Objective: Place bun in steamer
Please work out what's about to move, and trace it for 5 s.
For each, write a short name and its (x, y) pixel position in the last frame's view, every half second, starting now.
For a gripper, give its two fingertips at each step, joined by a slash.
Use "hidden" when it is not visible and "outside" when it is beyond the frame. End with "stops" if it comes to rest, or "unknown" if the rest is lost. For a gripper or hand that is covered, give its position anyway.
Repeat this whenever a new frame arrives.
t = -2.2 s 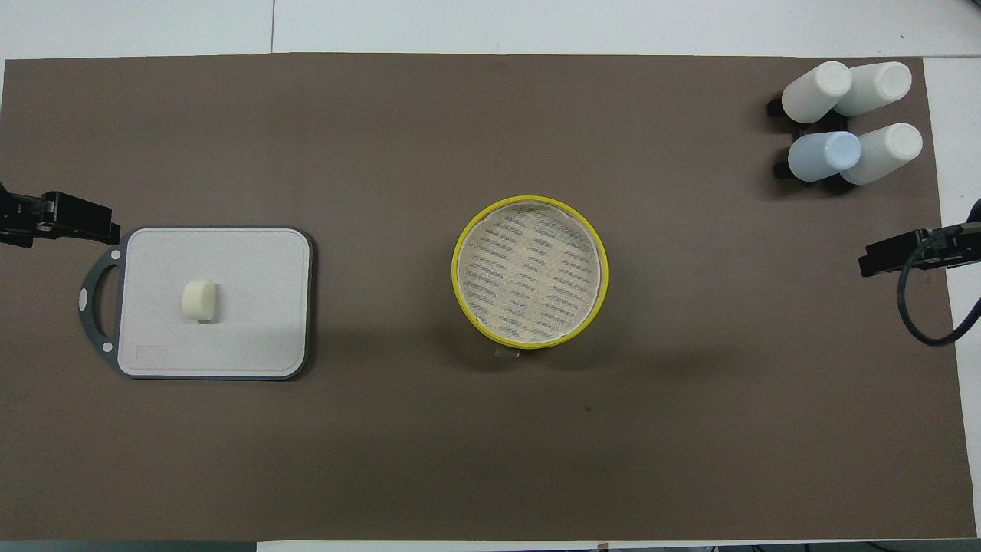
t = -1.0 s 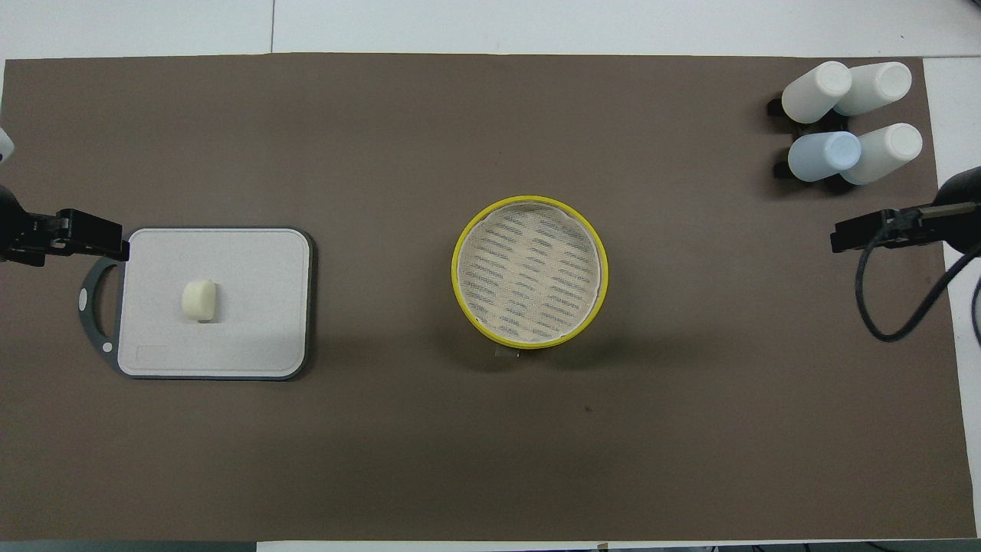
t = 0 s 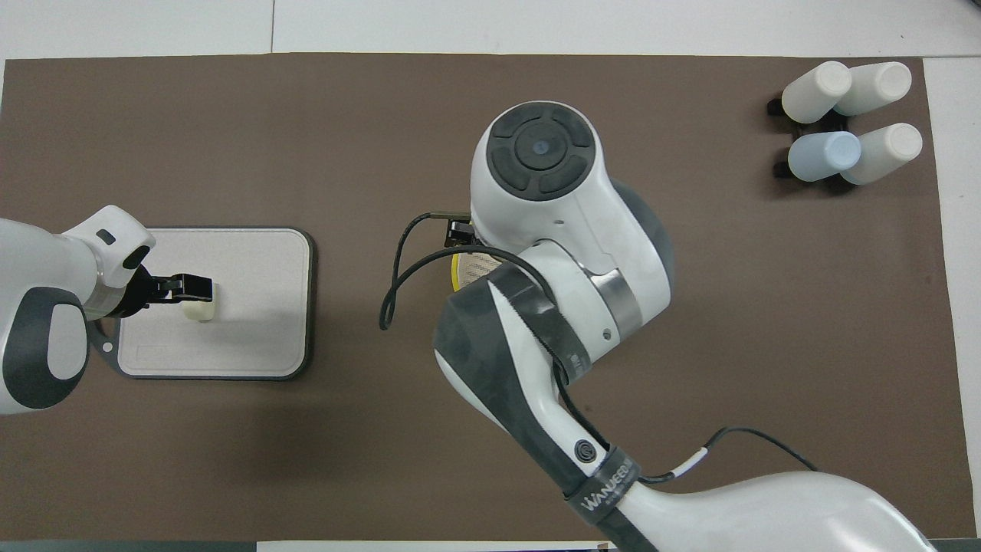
small white bun: (199, 301) (199, 301) (199, 301) (199, 301) (194, 287) (282, 266) hidden hidden hidden hidden (526, 276)
yellow-rimmed woven steamer lid: (529, 271) (529, 271) (529, 271) (530, 276) hidden (783, 161) (809, 168) (834, 176) (839, 179) (829, 178) (740, 203)
robot's left gripper: (204, 293)/(146, 300) (214, 289)/(160, 295) (218, 297)/(166, 304) (211, 300)/(185, 303) (205, 285)/(181, 288) (283, 252)/(253, 261) (465, 237)/(437, 250) (533, 260)/(507, 271) (538, 275)/(512, 286) (538, 255)/(487, 280) (439, 198)/(384, 236)
robot's right gripper: (541, 254)/(475, 247) (488, 265)/(427, 258) (474, 277)/(421, 272) (458, 280)/(447, 279) (494, 237)/(487, 236) (672, 164)/(665, 163) (754, 163)/(747, 163) (760, 176)/(753, 176) (762, 179)/(754, 179) (761, 179)/(754, 179) (675, 181)/(668, 180)

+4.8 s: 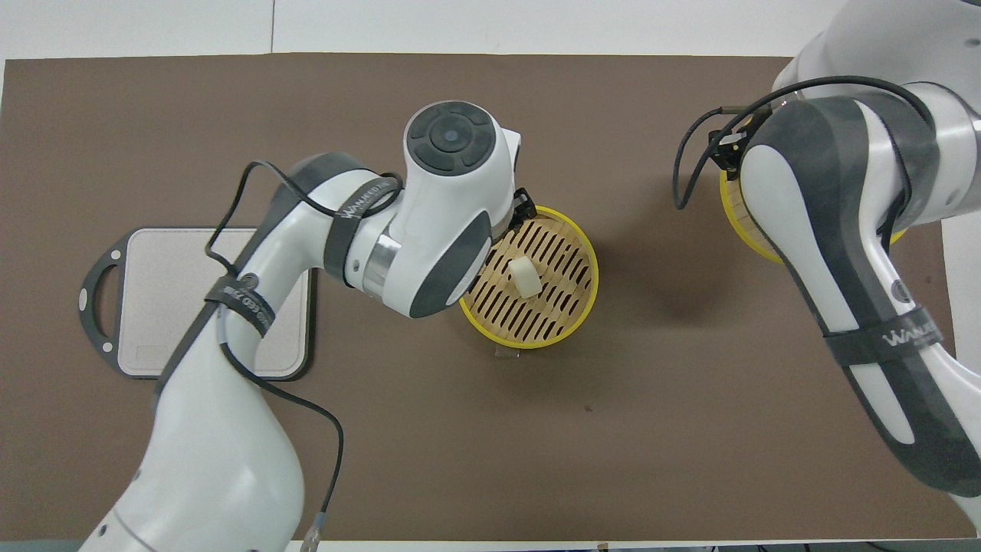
yellow-rimmed woven steamer lid: (817, 176) (636, 239) (550, 265) (537, 268) (530, 271) stops
robot's left gripper: (510, 227)/(458, 258) (315, 178)/(252, 216) (117, 219)/(35, 242) (122, 251)/(40, 264) (123, 274)/(42, 282) (126, 261)/(46, 265) (127, 262)/(47, 264) (124, 263)/(45, 265) (122, 251)/(43, 254) stops
robot's right gripper: (742, 174)/(735, 174) (564, 213)/(557, 212) (481, 241)/(475, 239) (460, 246)/(454, 244) (465, 243)/(459, 241) (464, 244)/(458, 242) (511, 240)/(468, 225) (750, 185)/(675, 190) (861, 200)/(787, 208) (893, 214)/(817, 219) (912, 217)/(835, 221)

